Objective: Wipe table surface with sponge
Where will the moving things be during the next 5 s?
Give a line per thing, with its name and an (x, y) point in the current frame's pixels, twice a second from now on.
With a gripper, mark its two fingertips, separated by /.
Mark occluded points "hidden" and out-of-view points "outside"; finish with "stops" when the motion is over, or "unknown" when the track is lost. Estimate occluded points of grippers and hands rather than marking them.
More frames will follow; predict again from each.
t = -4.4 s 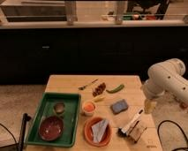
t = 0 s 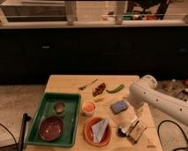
robot's right gripper: (138, 114)/(124, 98) (137, 114)/(122, 99) (136, 114)/(121, 100) (133, 114)/(118, 100) (131, 113)/(117, 98) (127, 111)/(115, 97) (125, 112)/(114, 97) (126, 113)/(115, 97) (125, 113)/(115, 97) (125, 112)/(116, 99) (122, 108)/(120, 104)

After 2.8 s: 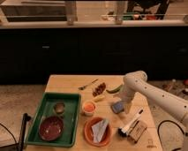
blue sponge: (120, 107) (120, 107) (120, 107) (120, 107) (120, 107) (120, 107) (120, 107) (119, 107) (120, 106) (120, 104) (119, 101)
robot's right gripper: (126, 111)/(114, 96) (126, 112)/(115, 97) (126, 113)/(116, 98) (126, 112)/(115, 97) (122, 109)/(117, 102) (120, 106)/(120, 105) (121, 105)/(121, 104) (120, 105)/(120, 104) (121, 105)/(120, 104) (121, 104)/(121, 103) (120, 100)/(119, 100)

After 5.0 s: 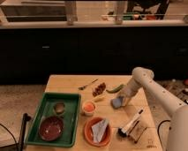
blue sponge: (119, 101) (114, 105) (119, 107) (122, 105) (121, 106) (119, 109) (121, 111) (119, 109) (118, 107) (117, 107) (119, 109)
robot's right gripper: (120, 100)/(119, 100) (114, 104)/(113, 103) (118, 107)/(118, 106) (124, 104)/(123, 103) (118, 100)/(117, 99) (116, 104)/(115, 103) (121, 109)/(120, 108) (122, 103)/(122, 102) (118, 101)/(117, 100) (117, 105)/(116, 104) (119, 107)/(119, 106)

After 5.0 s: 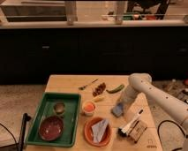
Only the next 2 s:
blue sponge: (119, 109) (119, 106) (116, 104) (115, 106) (116, 107)
robot's right gripper: (119, 107)/(119, 106) (120, 104)/(120, 103) (117, 102)/(116, 101) (115, 104)/(115, 103) (117, 106)/(116, 105)

